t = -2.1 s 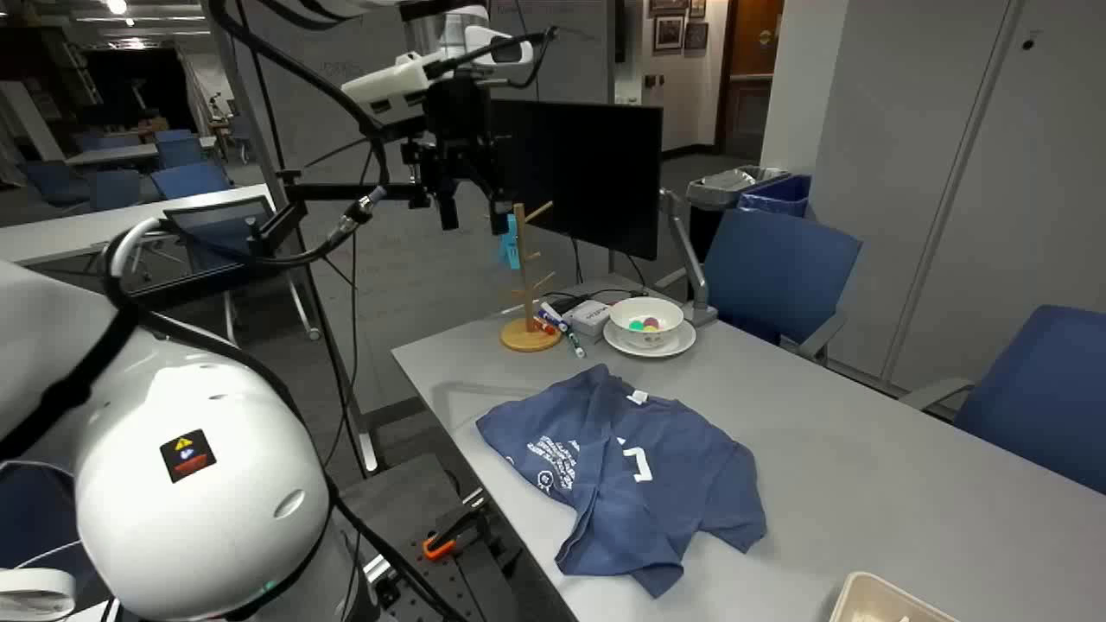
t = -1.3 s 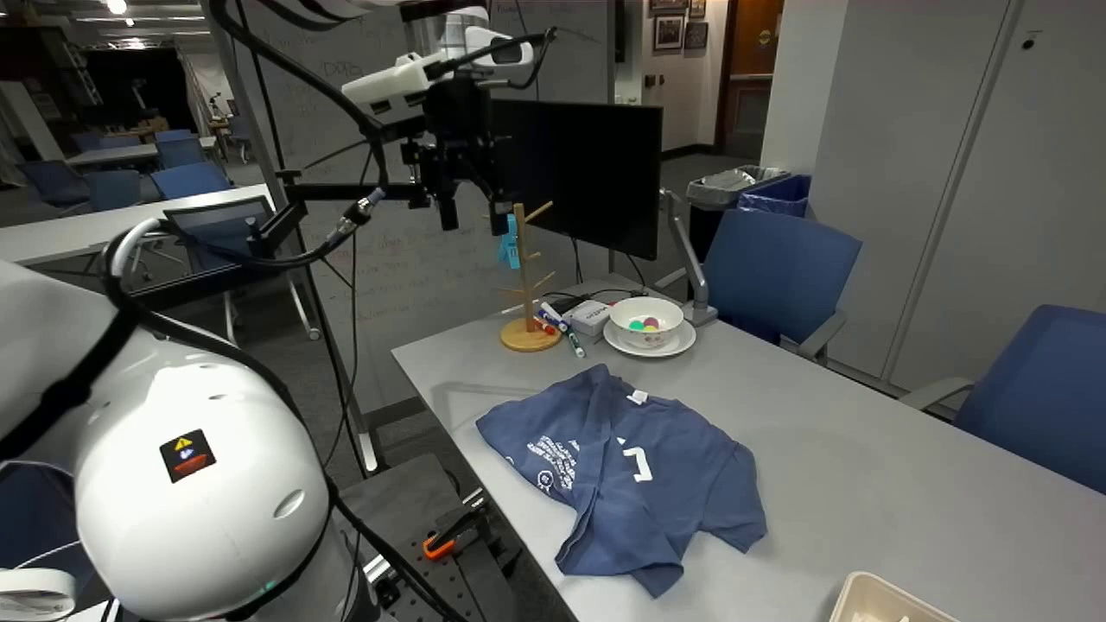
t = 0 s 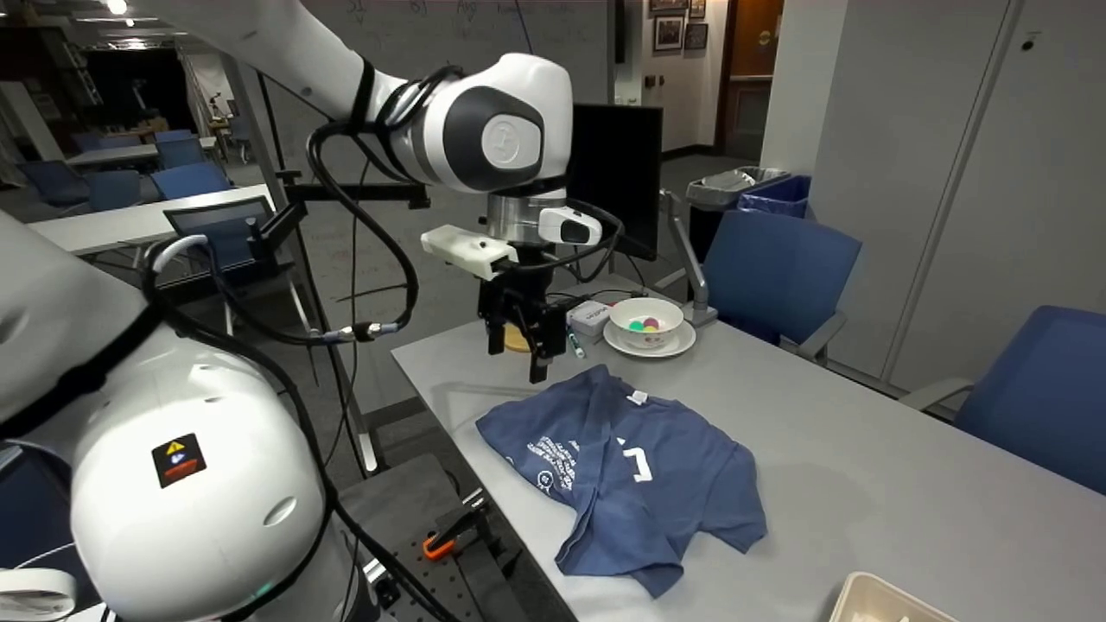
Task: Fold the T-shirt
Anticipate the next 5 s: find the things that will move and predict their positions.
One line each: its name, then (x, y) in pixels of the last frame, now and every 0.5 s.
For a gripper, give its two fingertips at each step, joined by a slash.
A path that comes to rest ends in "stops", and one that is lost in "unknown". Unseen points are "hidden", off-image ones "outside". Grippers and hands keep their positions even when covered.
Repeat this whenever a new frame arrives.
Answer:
gripper: (539, 378)/(500, 353) (539, 381)/(501, 356) (574, 452)/(538, 421) (578, 485)/(547, 448) (579, 485)/(546, 449) (616, 480)/(567, 458) (627, 476)/(575, 460) (624, 478)/(572, 461) (621, 481)/(569, 463) (618, 483)/(566, 465) (633, 475)/(580, 458)

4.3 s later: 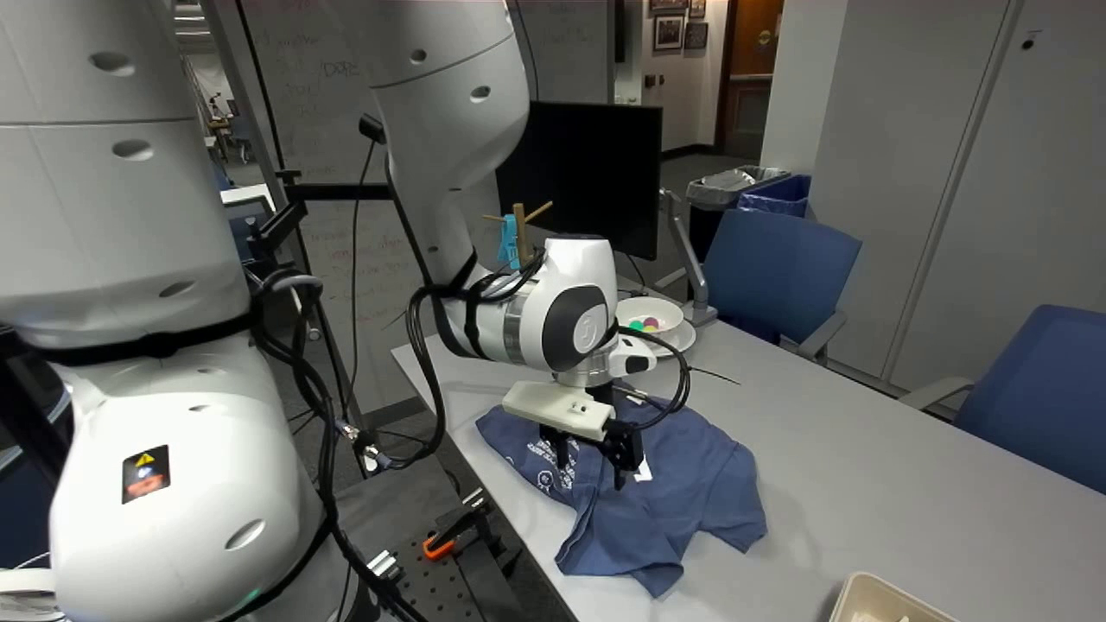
blue T-shirt: (626, 473) (626, 473) (626, 473) (626, 473) (626, 473) (626, 473) (628, 466) (635, 457) (641, 449) stops
gripper: (618, 483)/(566, 465) (625, 479)/(573, 461) (632, 480)/(579, 463) (639, 472)/(588, 457) (642, 457)/(594, 444) (636, 471)/(590, 457) (642, 455)/(598, 441) (650, 445)/(607, 431) (655, 441)/(612, 427) (646, 443)/(601, 431) (628, 452)/(581, 438)

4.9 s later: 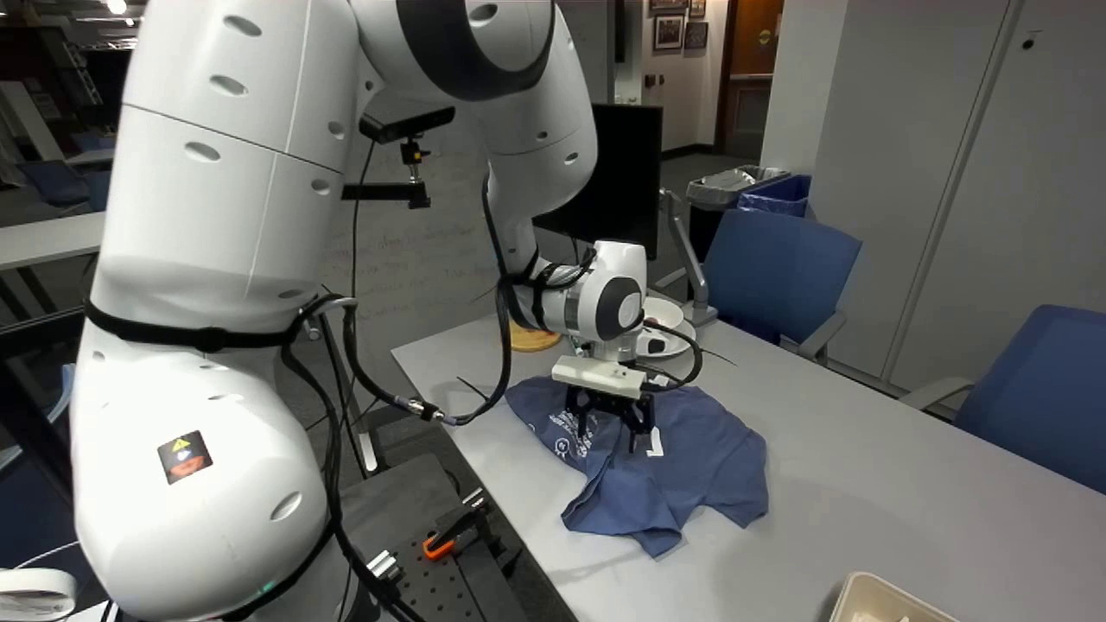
gripper: (631, 448)/(585, 435) (608, 481)/(559, 464) (614, 502)/(564, 485) (602, 518)/(559, 500) (584, 520)/(570, 514) (588, 511)/(586, 511) (657, 440)/(655, 440) (710, 410)/(708, 410) (755, 399)/(753, 399) (771, 403)/(762, 401) (758, 402)/(729, 393)

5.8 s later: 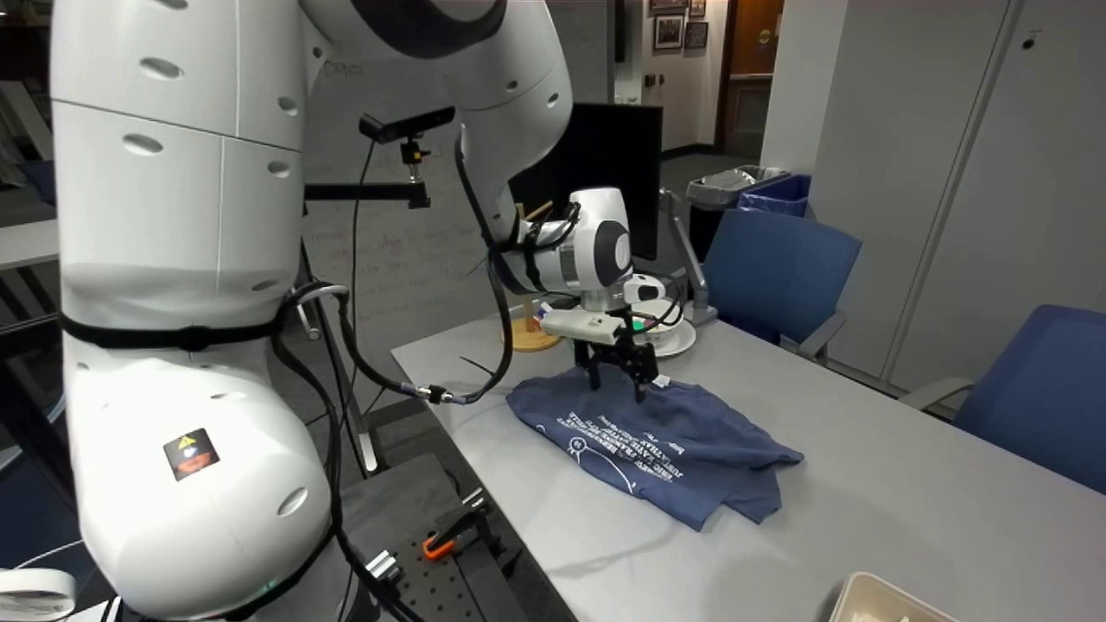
blue T-shirt: (653, 439) (653, 439) (653, 439) (653, 439) (653, 439) (653, 439) (653, 438) (656, 437) (668, 439) (681, 441) (694, 451)
gripper: (642, 399)/(601, 389) (587, 389)/(544, 382) (565, 385)/(523, 380) (558, 388)/(520, 382) (553, 389)/(519, 383) (559, 397)/(536, 392) (553, 394)/(548, 393) (551, 384)/(546, 383) (579, 357)/(574, 355) (661, 368)/(655, 365) (708, 401)/(694, 394)

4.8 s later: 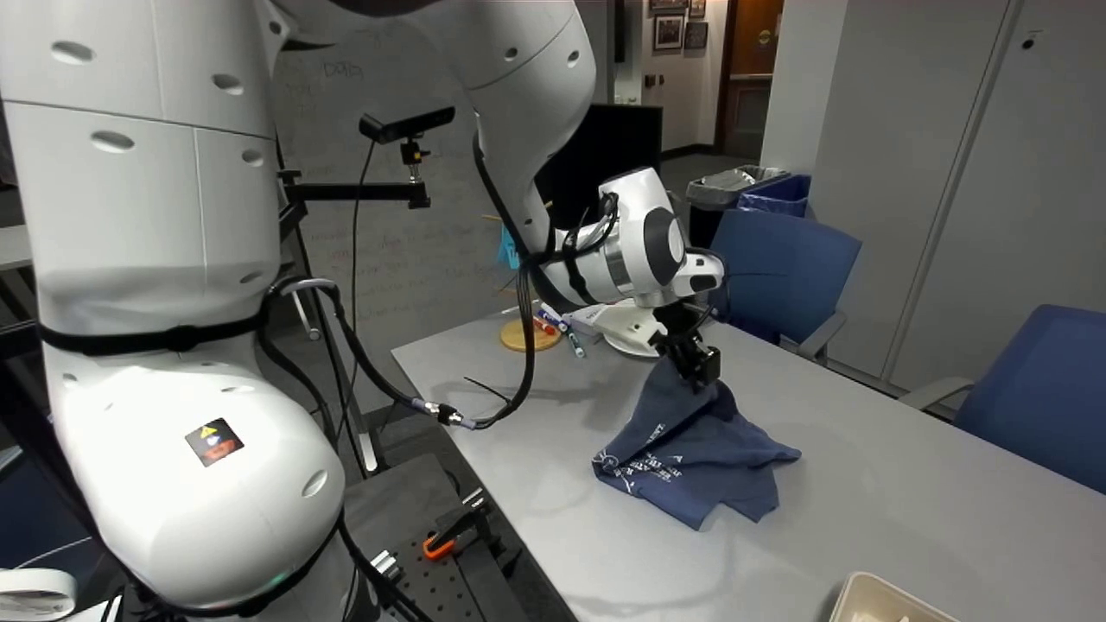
gripper: (701, 391)/(694, 388) (710, 409)/(684, 395) (695, 412)/(660, 397) (659, 401)/(614, 390) (644, 360)/(591, 357) (630, 326)/(573, 327) stops

